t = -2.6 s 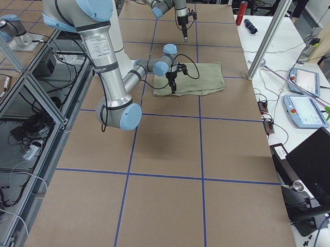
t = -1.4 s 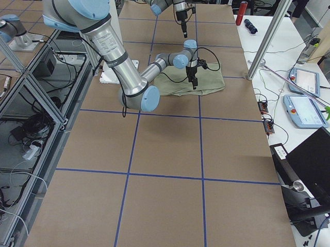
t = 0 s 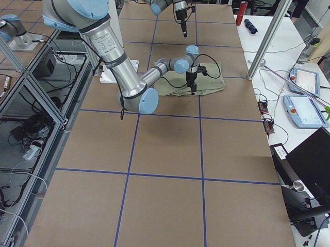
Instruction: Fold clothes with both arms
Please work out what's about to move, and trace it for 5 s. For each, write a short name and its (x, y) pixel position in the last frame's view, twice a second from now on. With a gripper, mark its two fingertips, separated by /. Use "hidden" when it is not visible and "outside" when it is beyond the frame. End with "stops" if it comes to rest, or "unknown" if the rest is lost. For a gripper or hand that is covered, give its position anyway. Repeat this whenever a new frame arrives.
robot's right gripper: (189, 88)/(193, 95) (191, 91)/(195, 98) (194, 96)/(199, 103) (199, 87)/(204, 94) (202, 85)/(207, 92) (201, 88)/(206, 95) (202, 92)/(207, 99) (208, 94)/(213, 101) (212, 84)/(217, 91) (213, 82)/(218, 89) (214, 84)/(220, 90)

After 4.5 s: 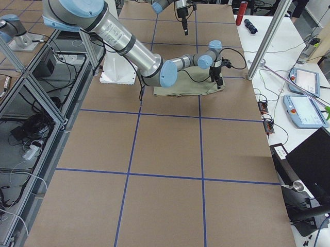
robot's left gripper: (187, 34)/(187, 36) (187, 34)/(187, 36) (187, 34)/(187, 36) (187, 34)/(187, 36) (186, 34)/(186, 36) (180, 38)/(182, 39) (164, 49)/(167, 52) (157, 58)/(161, 61) (154, 62)/(159, 66) stops
robot's right gripper: (213, 83)/(218, 89) (215, 84)/(220, 90) (218, 88)/(223, 95) (224, 94)/(230, 101) (223, 88)/(229, 95) (210, 83)/(215, 91) (194, 83)/(198, 93) (191, 84)/(194, 94) stops

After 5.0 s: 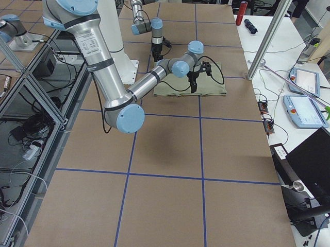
robot's left gripper: (155, 64)/(159, 67) (156, 65)/(159, 67) (157, 65)/(158, 67) (157, 66)/(157, 66) (156, 61)/(156, 62) (154, 61)/(154, 61) stops
robot's right gripper: (190, 82)/(192, 93) (190, 82)/(192, 93) (190, 83)/(192, 93) (190, 82)/(192, 93) (182, 79)/(182, 89) (169, 75)/(166, 85) (160, 75)/(155, 84) (158, 78)/(151, 86) (157, 82)/(150, 89) stops

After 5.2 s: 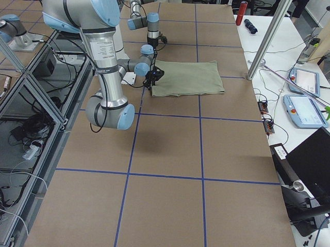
olive green shirt: (187, 78) (186, 79) (184, 78) (182, 76) (180, 76) (179, 75) (179, 75) (179, 75) (181, 75) stops
robot's left gripper: (153, 63)/(153, 63) (153, 63)/(153, 63) (153, 62)/(153, 62) (152, 59)/(152, 59) (146, 49)/(146, 49) (144, 47)/(144, 47) (163, 50)/(163, 50) (175, 55)/(175, 55) (181, 56)/(181, 56) (187, 56)/(187, 56) (190, 58)/(190, 58)
robot's right gripper: (154, 85)/(149, 90) (152, 86)/(151, 87) (154, 83)/(153, 84) (152, 77)/(152, 78) (143, 68)/(143, 68) (146, 68)/(146, 68) (162, 72)/(162, 73) (174, 71)/(174, 72) (183, 70)/(182, 71) (188, 72)/(187, 73) (191, 75)/(191, 75)

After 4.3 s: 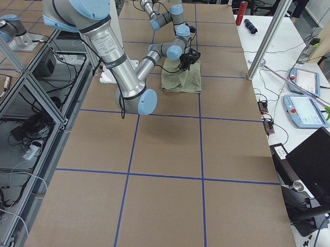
robot's left gripper: (185, 56)/(185, 57) (189, 57)/(189, 57) (192, 58)/(192, 58) (195, 54)/(199, 57) (199, 48)/(204, 51) (202, 31)/(204, 35) (204, 12)/(203, 18) outside/(195, 5) outside/(194, 2) outside/(191, 2) outside
robot's right gripper: (186, 71)/(186, 71) (189, 74)/(189, 74) (192, 75)/(192, 76) (198, 77)/(194, 81) (201, 71)/(195, 80) (210, 82)/(207, 92) (216, 112)/(218, 124) (207, 137)/(212, 153) (205, 143)/(208, 159) (197, 154)/(197, 172) (193, 156)/(192, 175)

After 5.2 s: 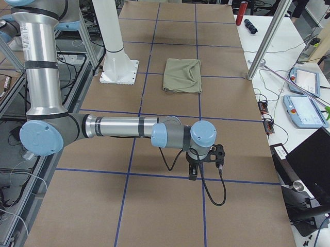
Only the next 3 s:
robot's right gripper: (192, 157)/(191, 176) (188, 160)/(186, 178) (185, 157)/(183, 176) stops

